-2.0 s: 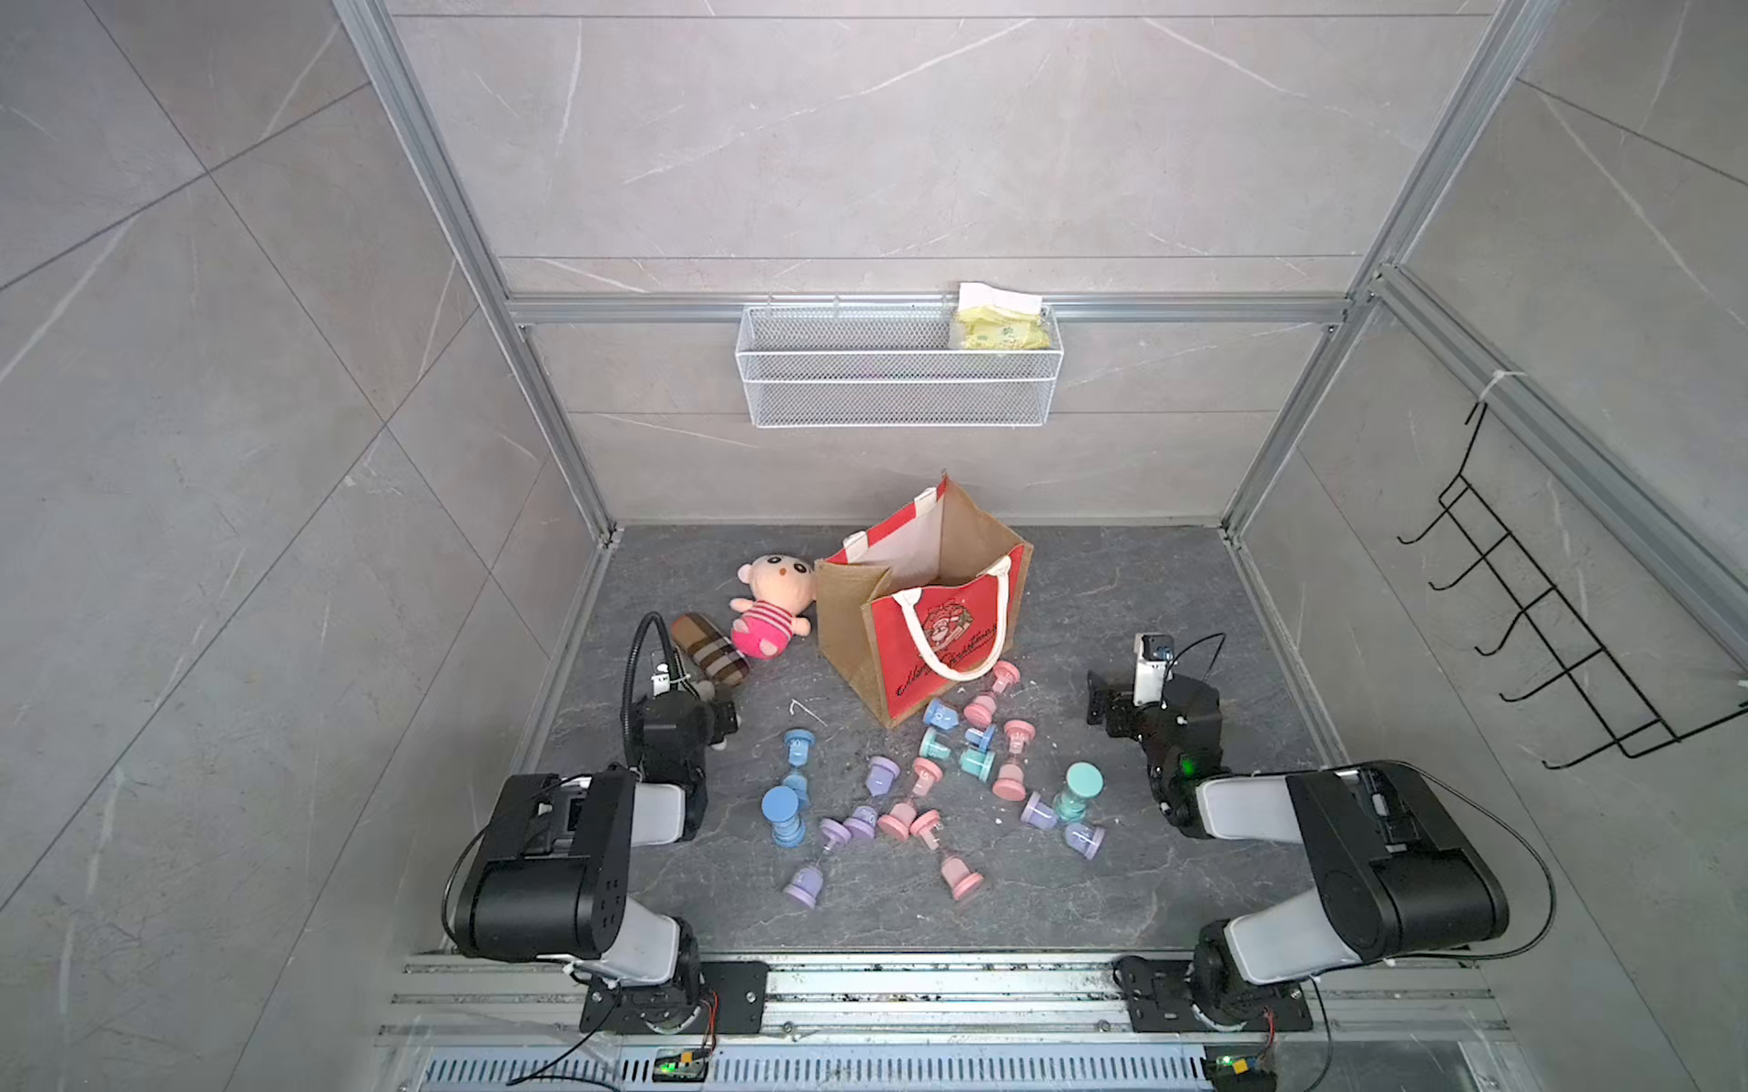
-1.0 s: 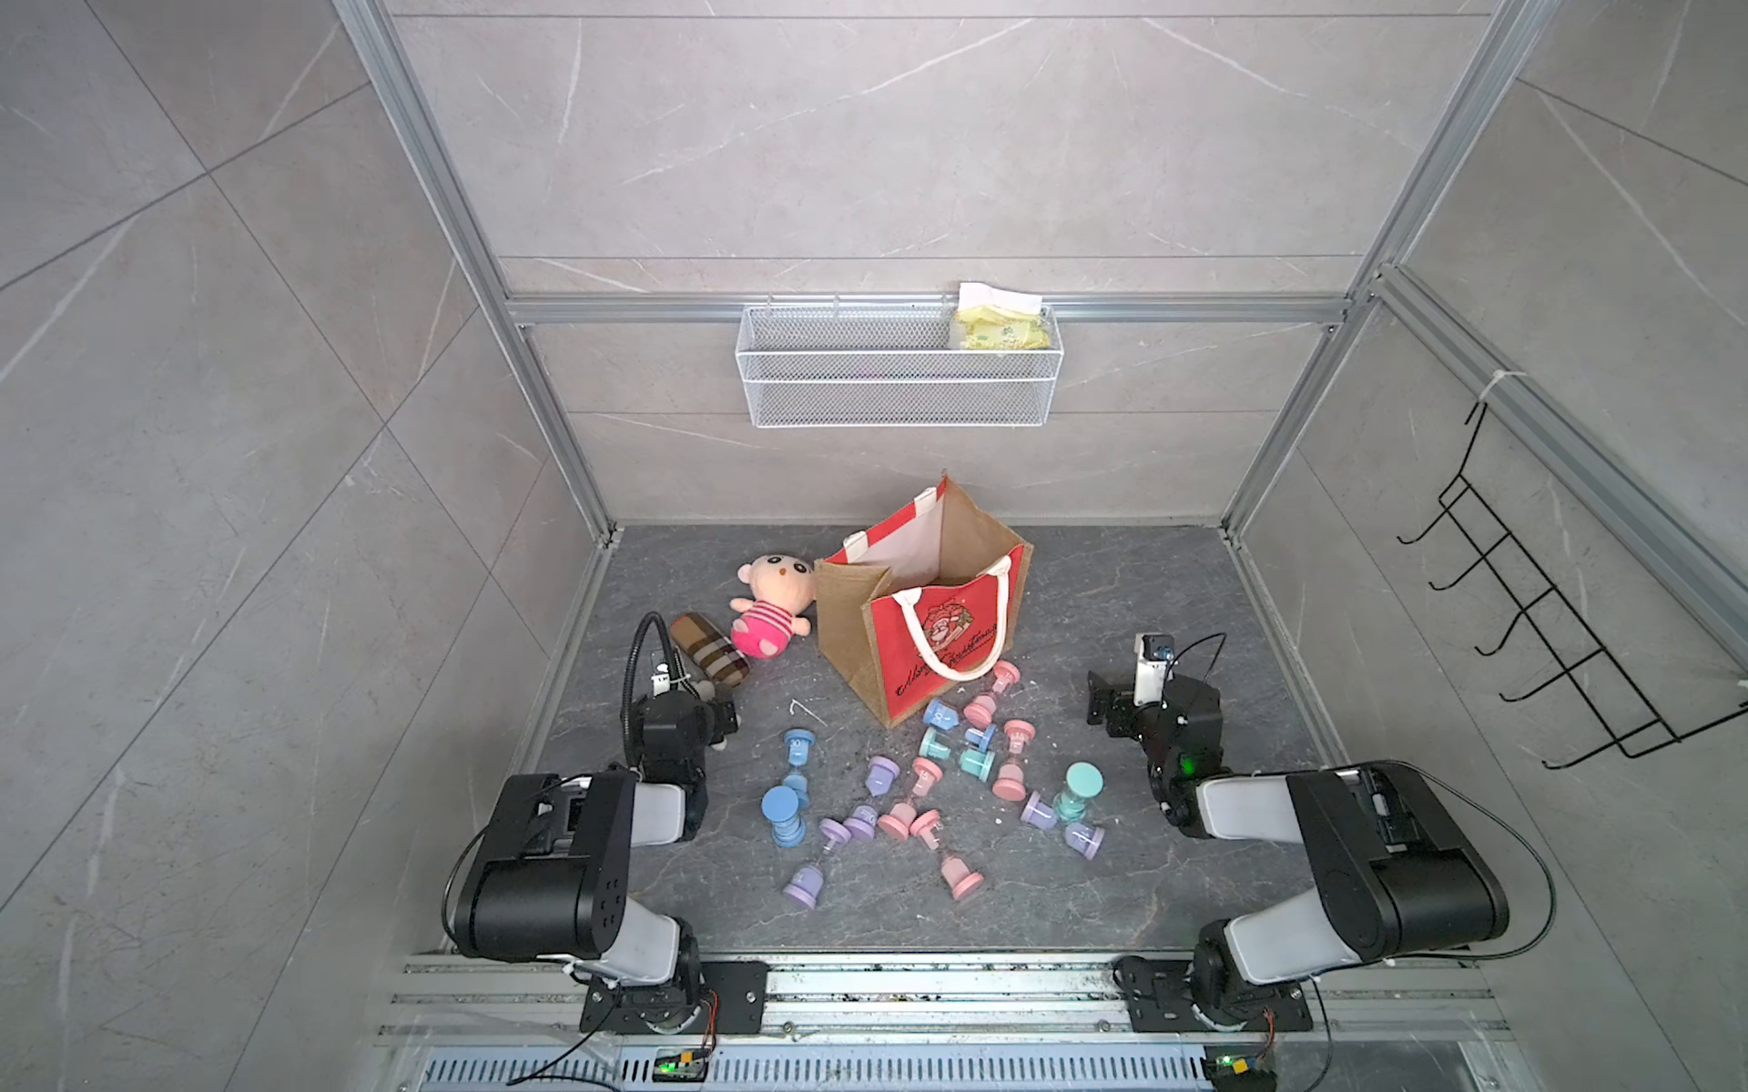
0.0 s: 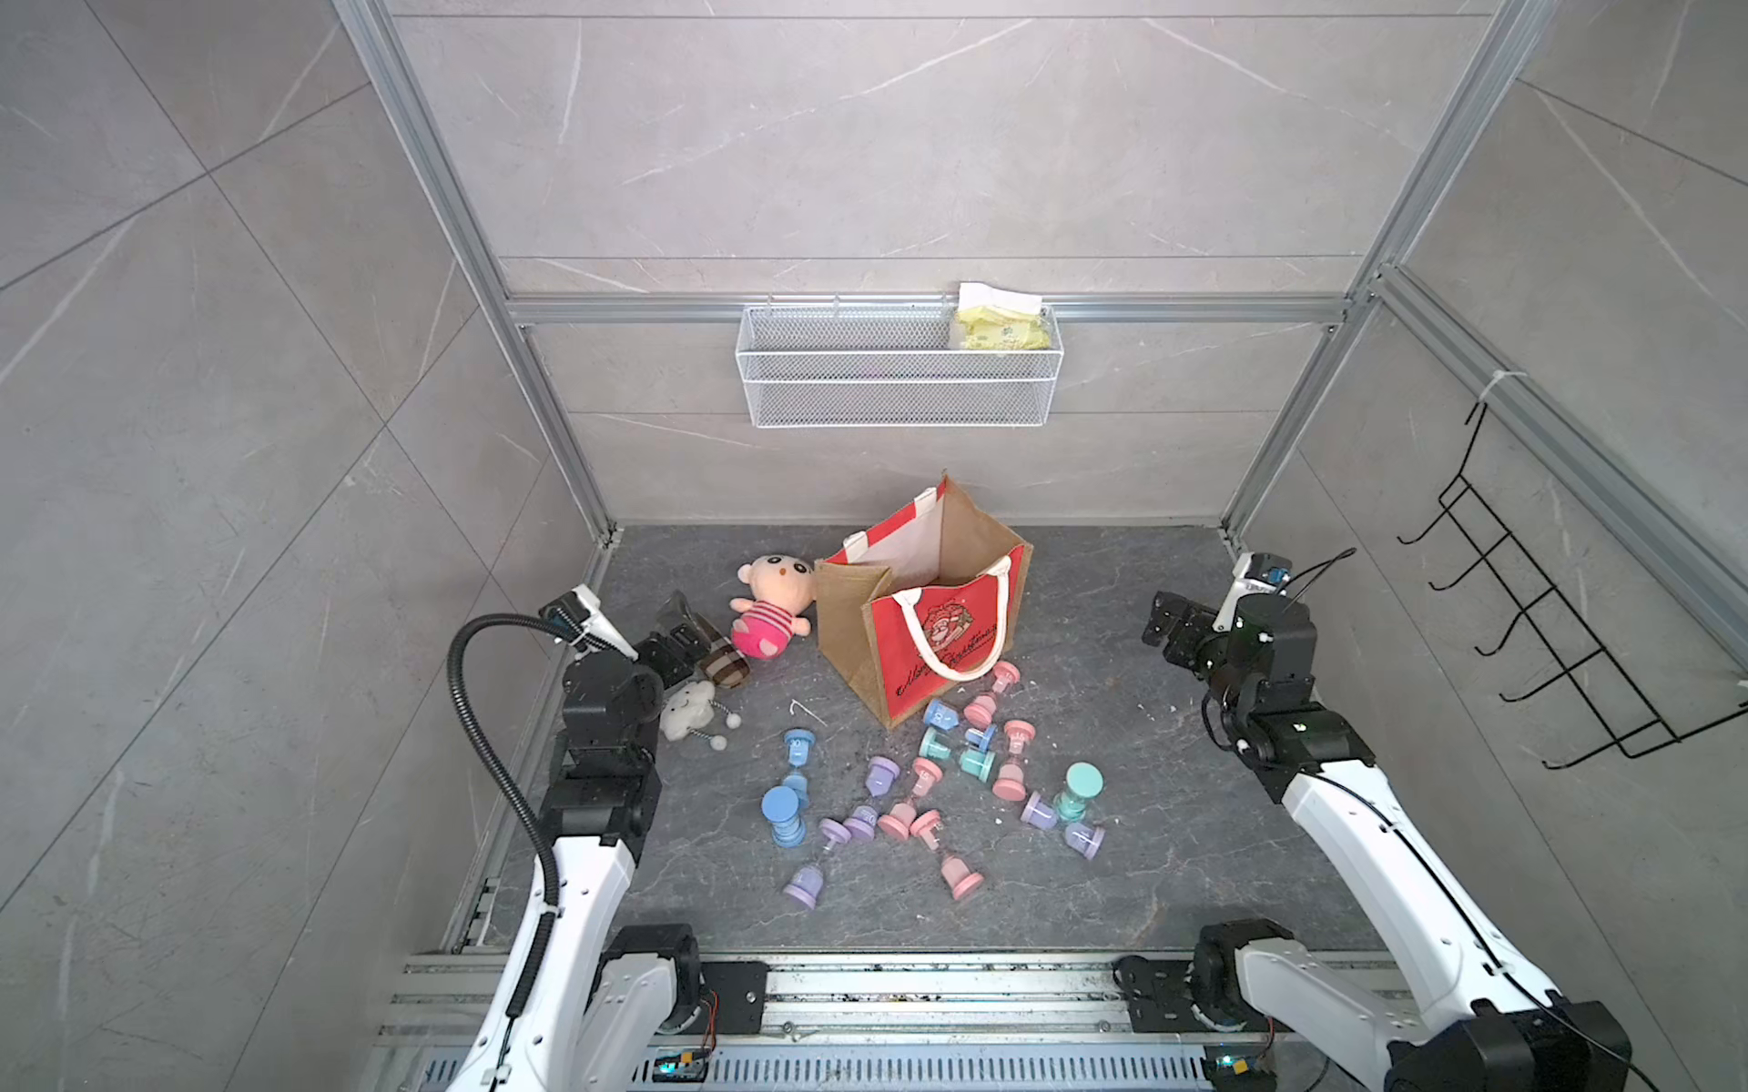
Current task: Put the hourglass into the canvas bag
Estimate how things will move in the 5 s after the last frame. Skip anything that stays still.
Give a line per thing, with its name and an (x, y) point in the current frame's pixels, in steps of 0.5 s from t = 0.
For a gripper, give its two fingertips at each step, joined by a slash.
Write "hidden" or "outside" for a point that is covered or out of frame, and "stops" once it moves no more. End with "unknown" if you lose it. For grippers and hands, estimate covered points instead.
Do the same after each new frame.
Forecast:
robot's left gripper: (615, 633)/(680, 595) (712, 656)/(760, 610) (847, 601)/(909, 579) (858, 581)/(891, 574) (860, 576)/(864, 576) (857, 578)/(861, 578) (851, 589)/(854, 590) (853, 598)/(856, 599) (855, 599)/(859, 600) stops
robot's right gripper: (1155, 596)/(1225, 620) (1085, 642)/(1152, 658) (1012, 690)/(1081, 690) (1016, 688)/(1087, 688) (1046, 712)/(1123, 714) (1066, 771)/(1145, 779) (1049, 791)/(1107, 799) (1054, 788)/(1096, 793) (1063, 786)/(1095, 790) (1068, 765)/(1098, 769) (1074, 705)/(1105, 707)

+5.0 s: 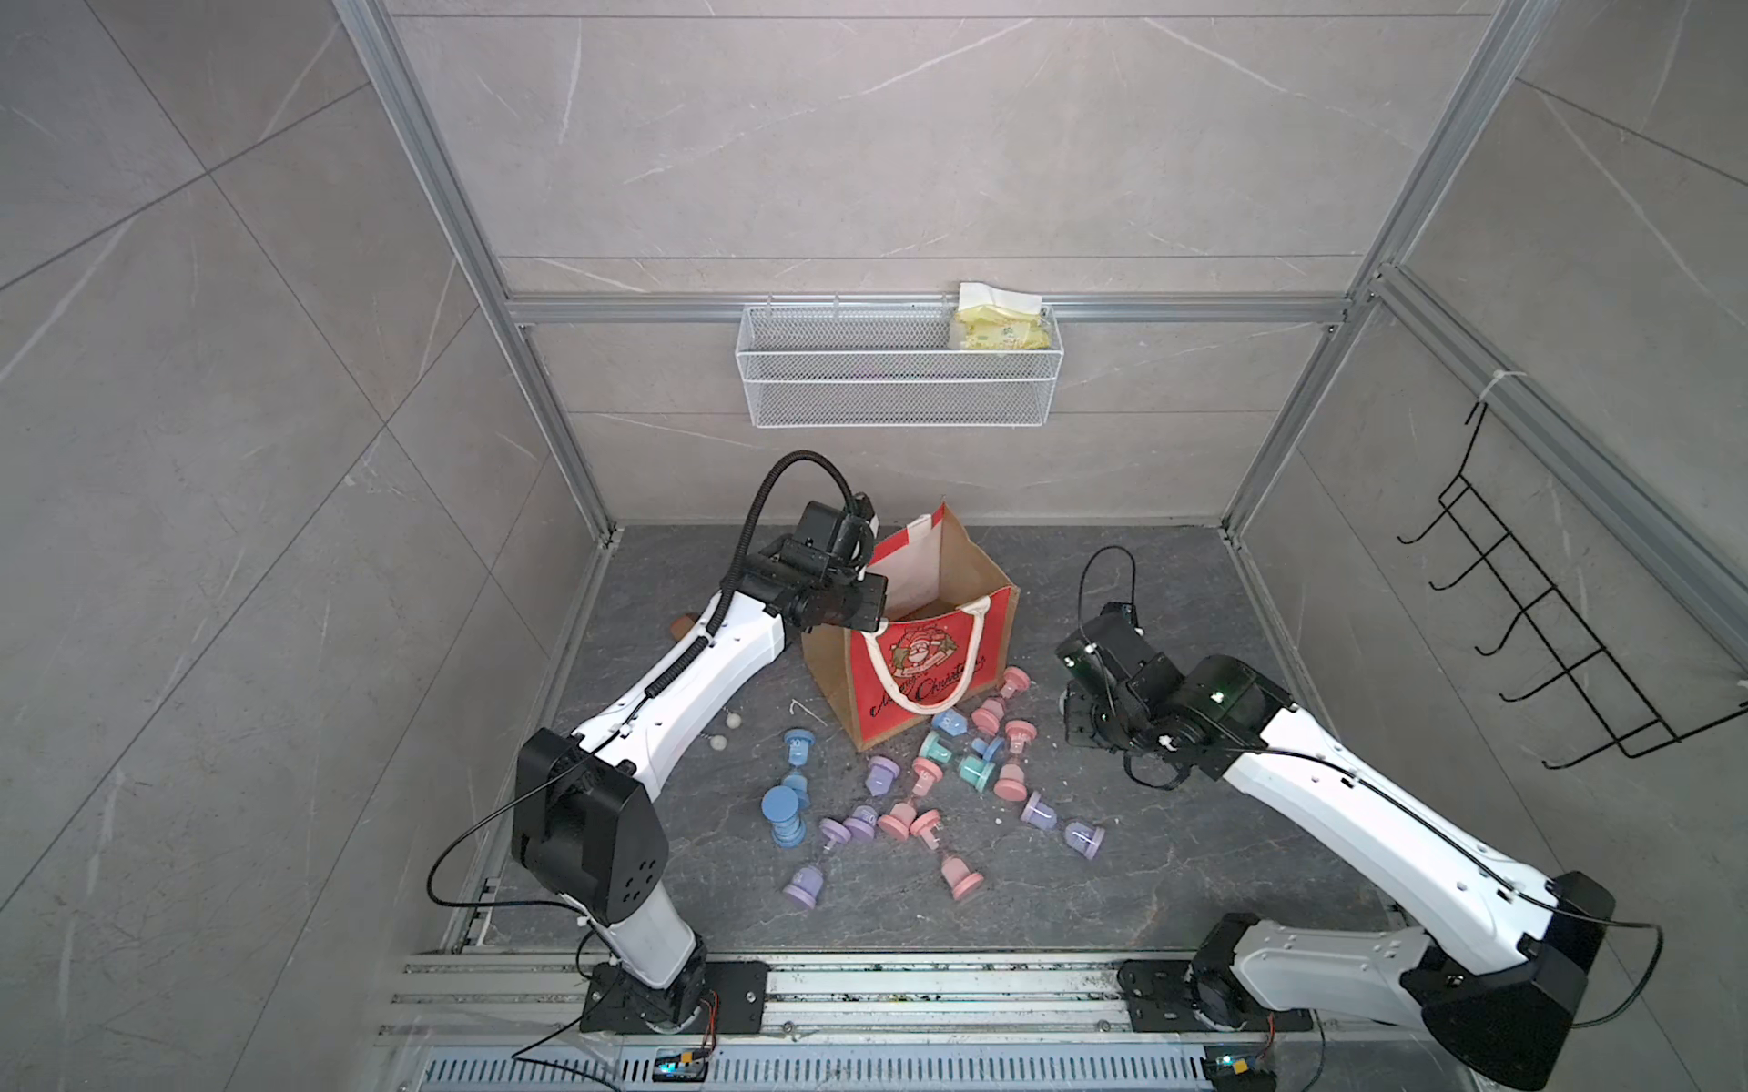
red canvas bag: (912, 625) (923, 628) (926, 628) (931, 628) (931, 628) (931, 625) (938, 625) stops
large teal hourglass: hidden (1008, 614) (918, 581) hidden hidden hidden hidden hidden hidden hidden hidden
robot's left gripper: (868, 601)/(872, 602) (881, 600)/(884, 601) (882, 599)/(885, 600) (885, 600)/(889, 601) (888, 601)/(891, 601) (887, 600)/(891, 601) (874, 597)/(898, 600) (856, 583)/(911, 589) (835, 580)/(906, 582) (875, 663)/(950, 683) (897, 705)/(972, 732)
robot's right gripper: (1075, 711)/(1106, 713) (1019, 620)/(1050, 618) (925, 577)/(953, 573) (929, 595)/(955, 592) (938, 610)/(962, 608) (941, 620)/(967, 618) (935, 608)/(978, 607) (942, 564)/(1001, 566) (998, 602)/(1068, 599) (1074, 767)/(1144, 752) (1056, 840)/(1120, 824)

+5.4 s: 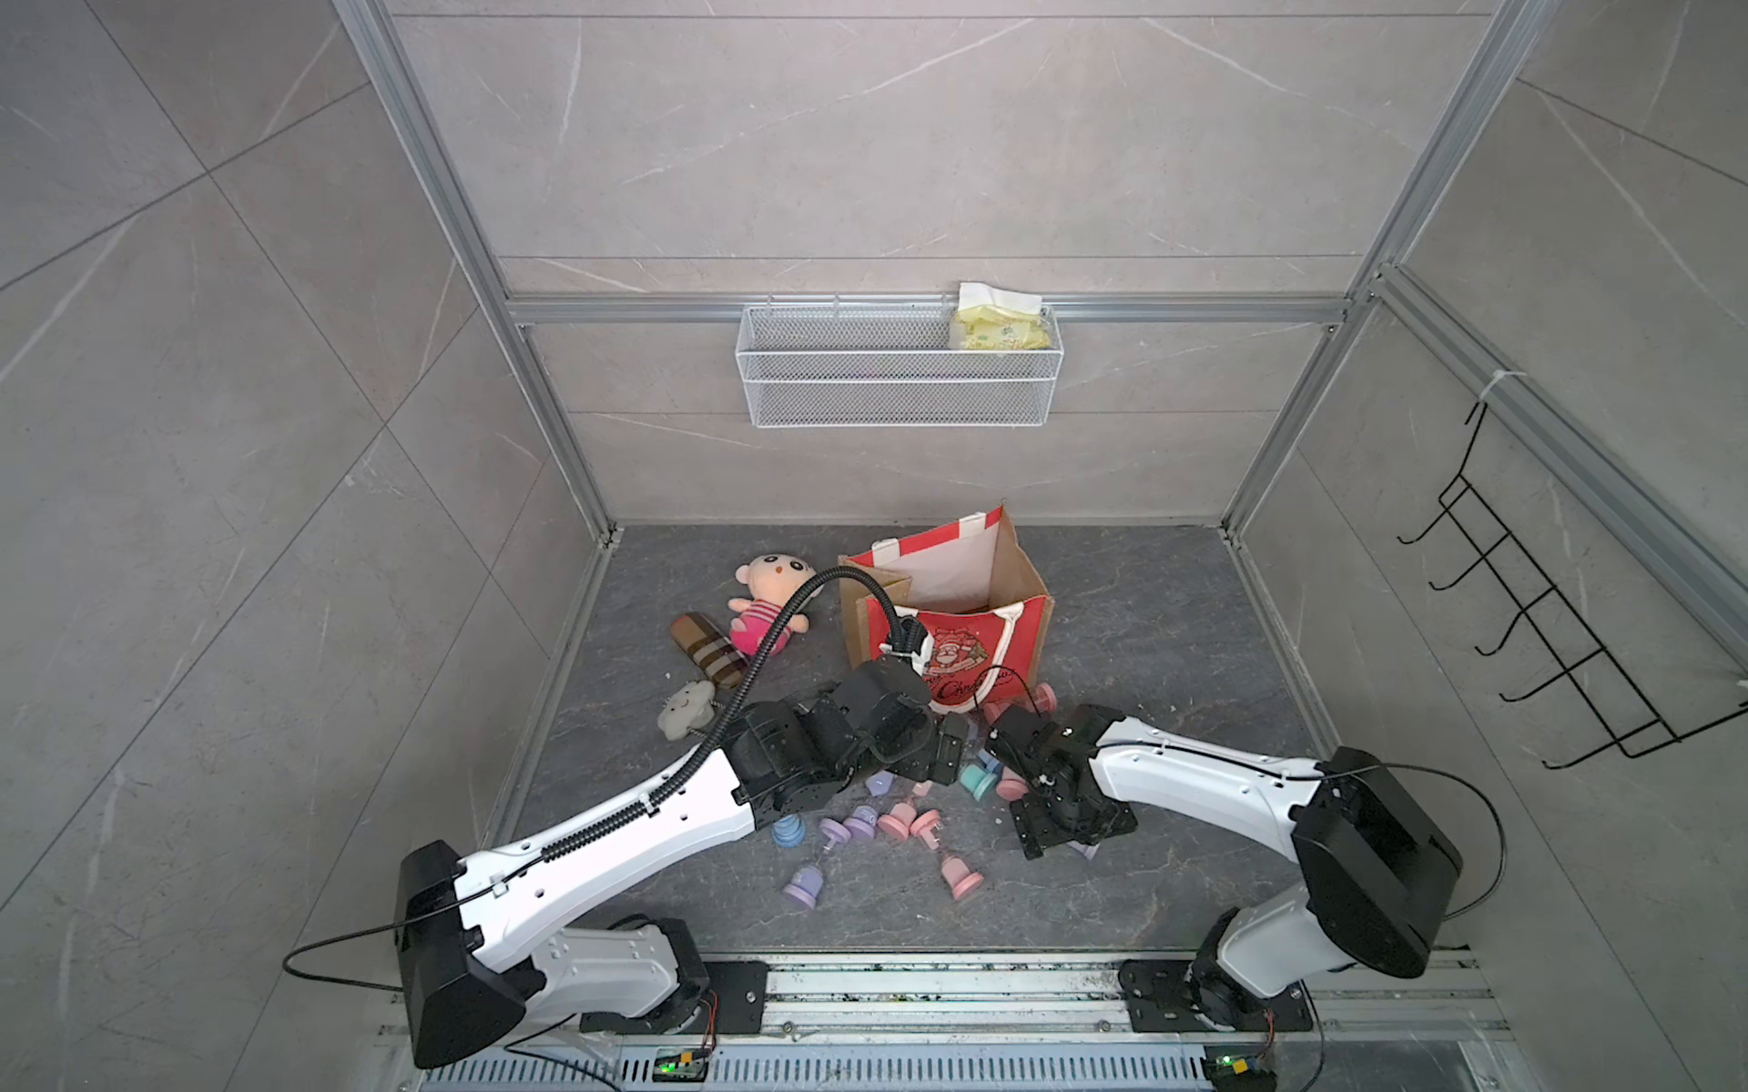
purple hourglass: (1062, 824) (1065, 816) (1073, 811) (1073, 811) (1076, 809) (1076, 808) (1076, 810) (1078, 789) (1079, 762) (1081, 734) (1034, 656)
robot's left gripper: (887, 707)/(963, 730) (877, 703)/(954, 724) (873, 702)/(951, 723) (872, 702)/(950, 722) (869, 699)/(947, 718) (868, 699)/(947, 718) (866, 700)/(945, 719) (859, 699)/(938, 718) (855, 697)/(935, 716) (836, 676)/(919, 692) (795, 611)/(871, 603)
robot's right gripper: (1038, 846)/(1103, 828) (1037, 822)/(1093, 814) (1052, 815)/(1090, 815) (1059, 812)/(1084, 812) (1064, 805)/(1086, 805) (1068, 805)/(1085, 805) (1058, 812)/(1093, 811) (1047, 782)/(1086, 783) (1048, 782)/(1078, 782) (1061, 722)/(1094, 722) (1061, 591)/(1095, 593)

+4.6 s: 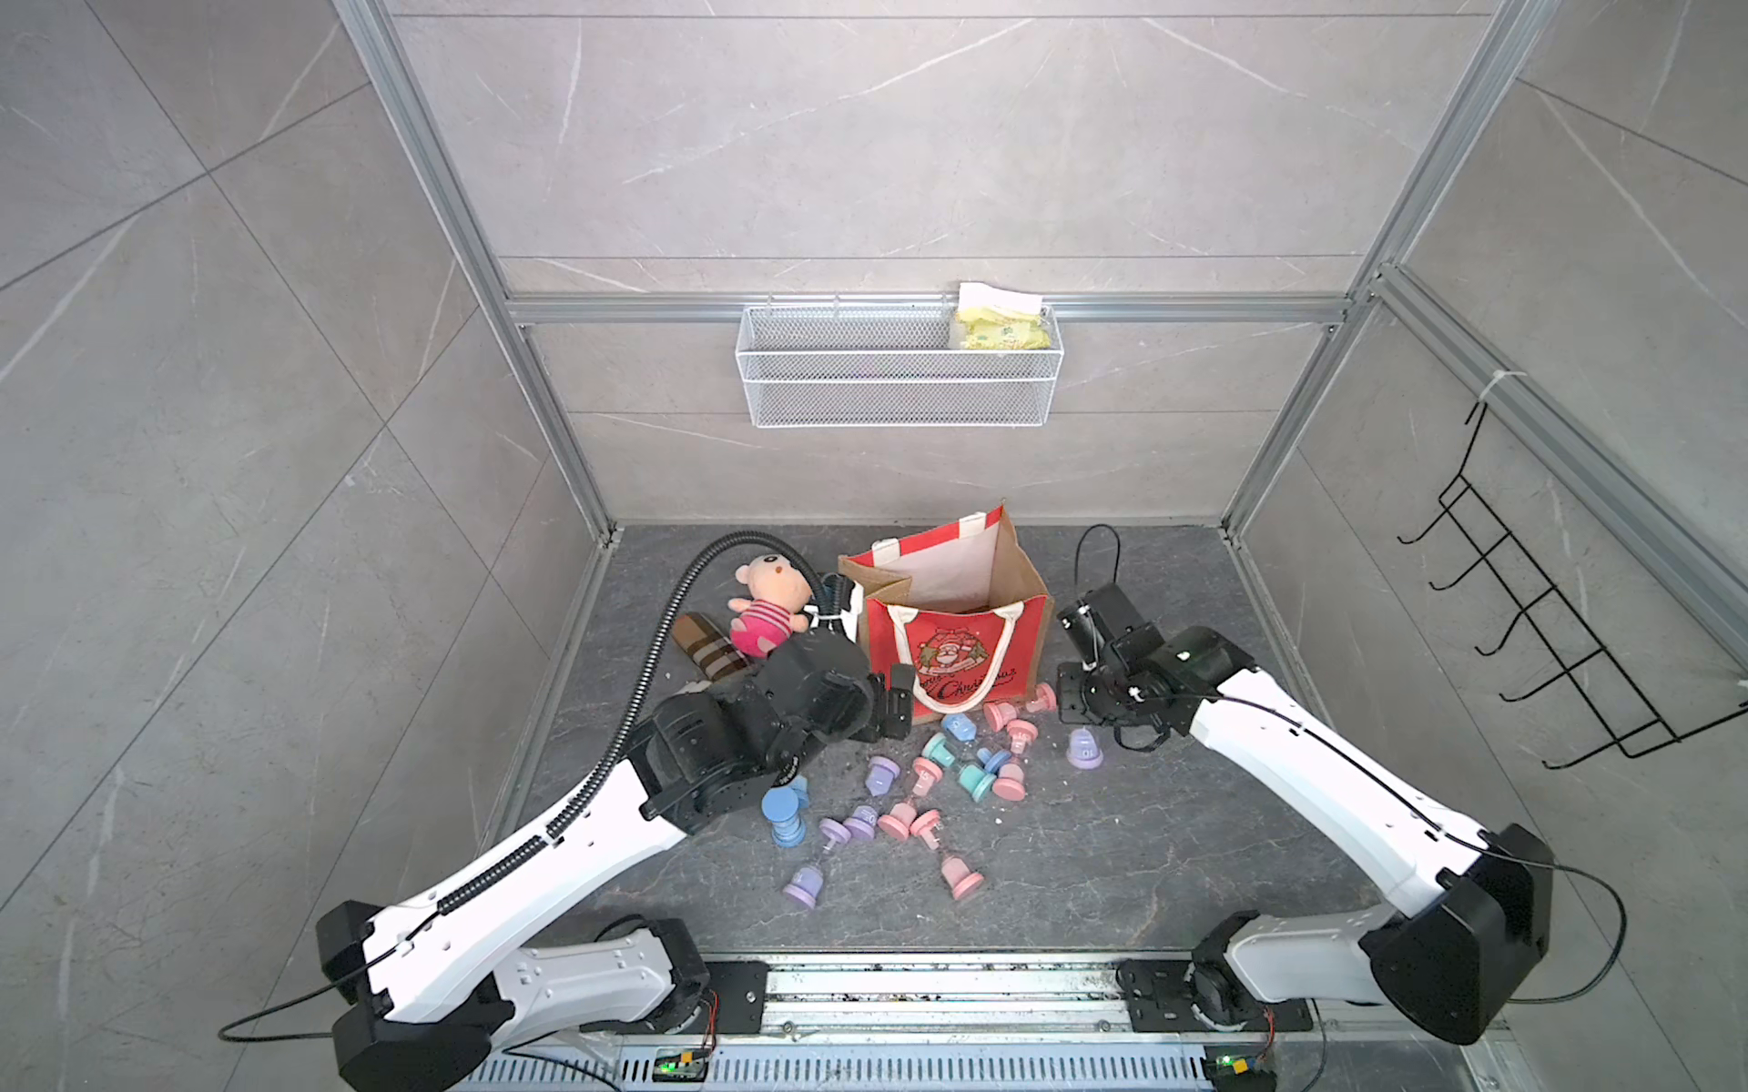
purple hourglass: (1082, 729) (1022, 638) (971, 565) (953, 565) (940, 584) hidden hidden (931, 614) stops
robot's left gripper: (826, 661)/(910, 673) (801, 603)/(872, 592) (847, 570)/(912, 565) (848, 566)/(902, 558) (857, 570)/(883, 566) (855, 572)/(865, 570) (857, 571)/(865, 569) (857, 572)/(868, 570) (847, 582)/(891, 573) (851, 577)/(909, 566) (849, 591)/(907, 585)
robot's right gripper: (1063, 700)/(1096, 701) (1049, 562)/(1084, 564) (950, 528)/(982, 526) (931, 529)/(961, 526) (910, 563)/(938, 560) (906, 590)/(933, 586) (900, 585)/(933, 581) (908, 541)/(959, 537) (994, 561)/(1056, 567) (1032, 701)/(1091, 714) (1009, 769)/(1061, 783)

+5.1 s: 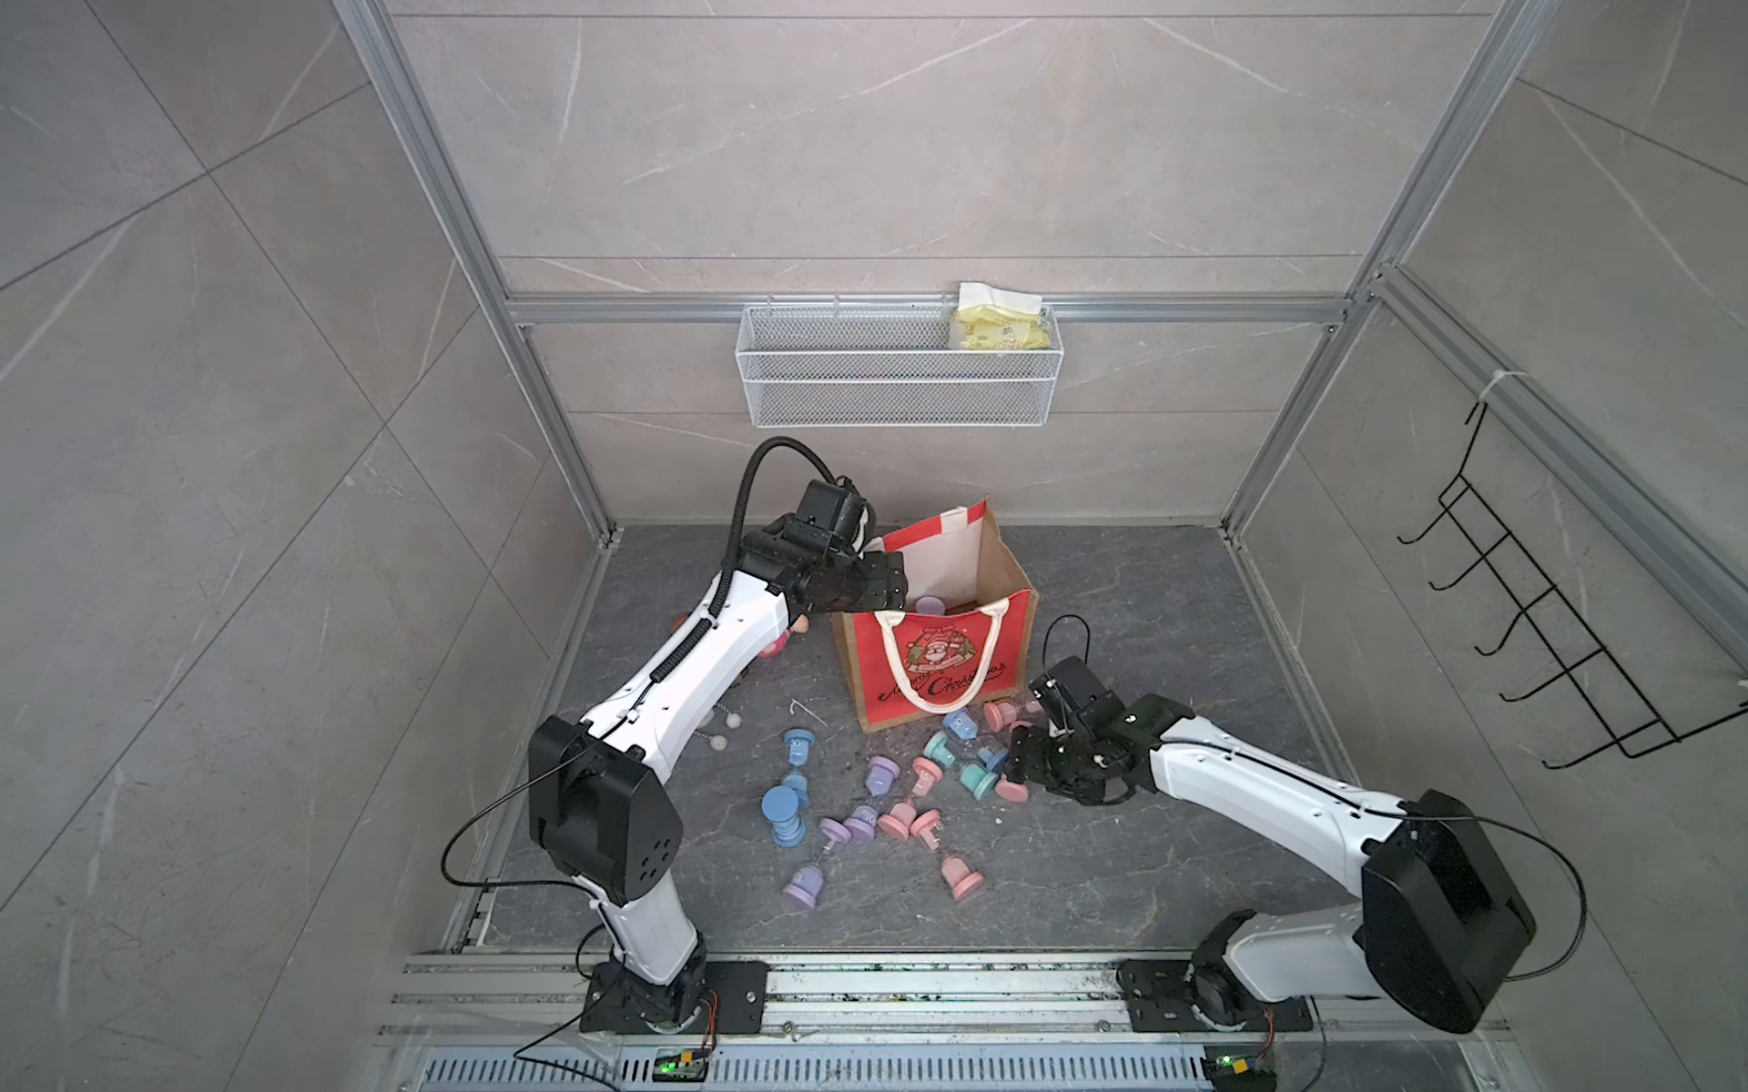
large pink hourglass: (1016, 762) (1016, 762) hidden hidden hidden (1034, 758) (1038, 761) (1025, 818) stops
robot's right gripper: (1004, 769)/(1054, 783) (1000, 777)/(1041, 789) (1001, 786)/(1035, 794) (1006, 785)/(1035, 792) (1011, 774)/(1040, 782) (1031, 758)/(1059, 769) (1037, 750)/(1066, 761) (1042, 755)/(1043, 755) (1009, 769)/(1037, 772) (1002, 798)/(1047, 792) (989, 802)/(1027, 794)

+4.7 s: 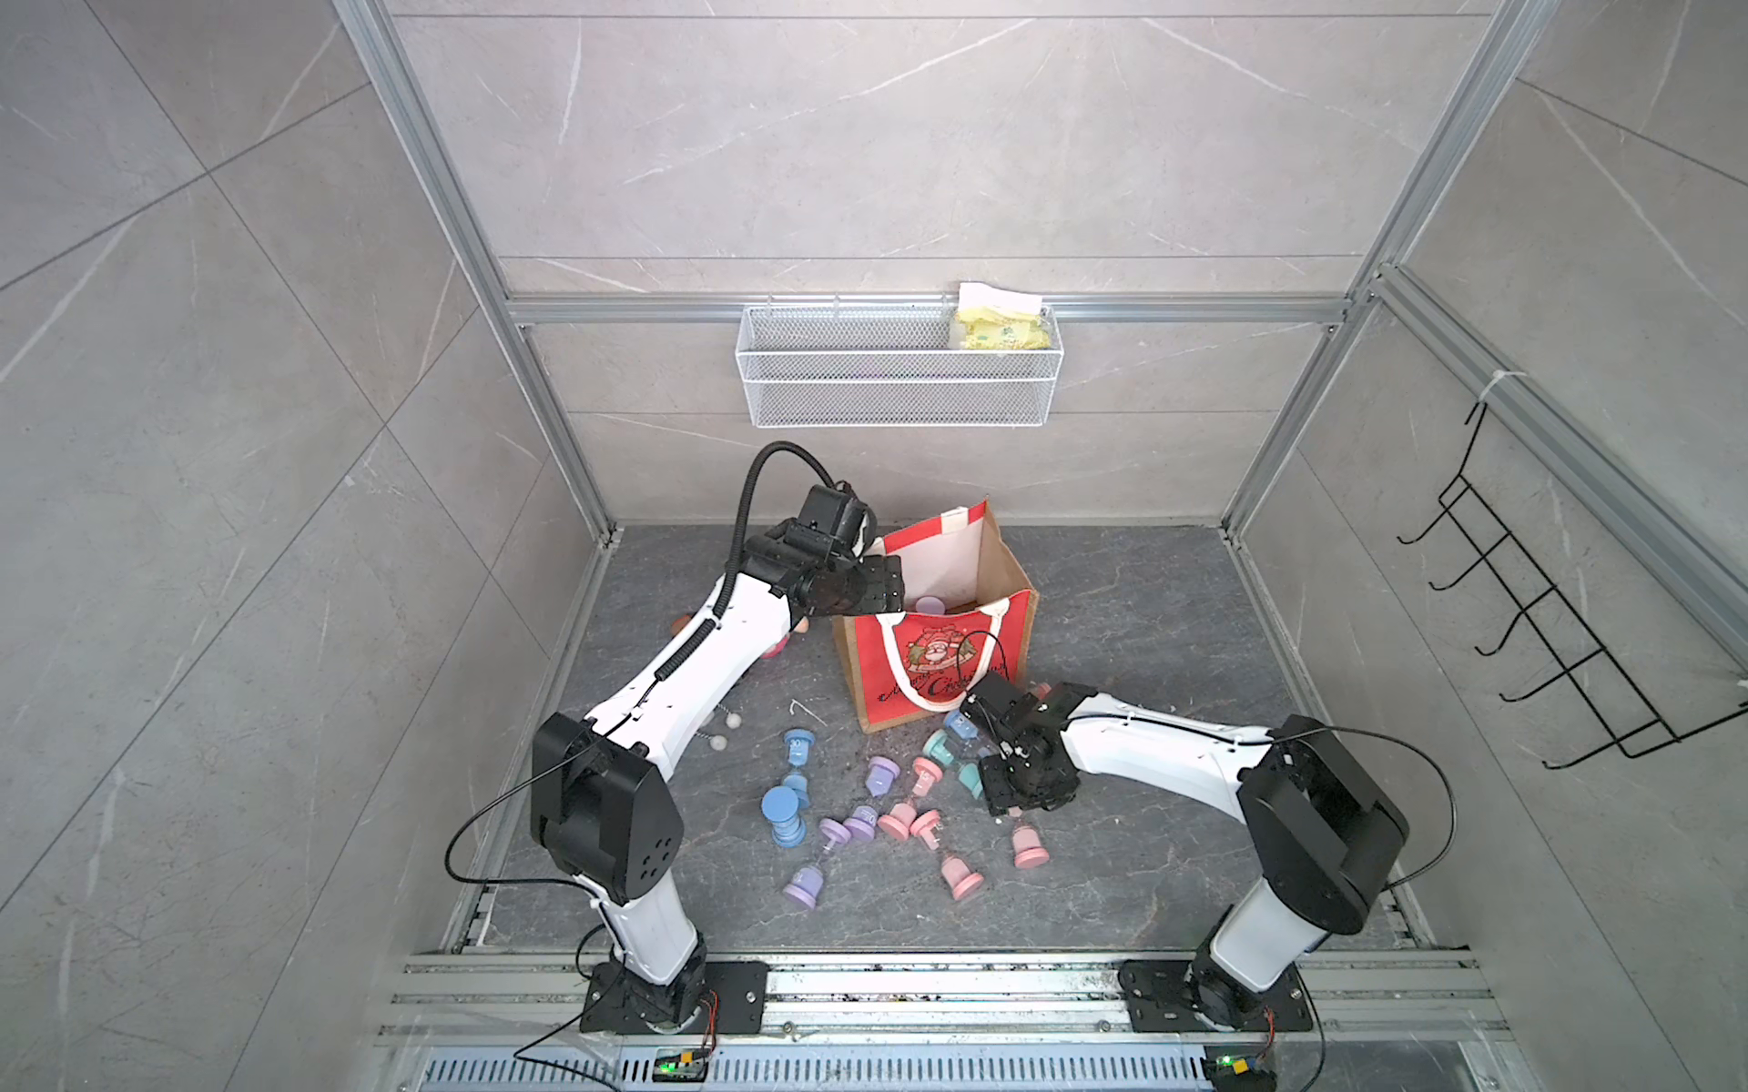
large pink hourglass: (1022, 824) (1022, 824) (1026, 822) (1038, 782) (1013, 658) (958, 576) (935, 581) hidden hidden hidden hidden
robot's right gripper: (995, 803)/(1038, 795) (989, 802)/(1024, 794) (997, 800)/(1023, 794) (1006, 758)/(1033, 753) (992, 600)/(1022, 597) (925, 522)/(954, 520) (907, 545)/(934, 541) (903, 568)/(928, 564) (899, 568)/(929, 565) (900, 555)/(947, 550) (963, 541)/(1023, 542)

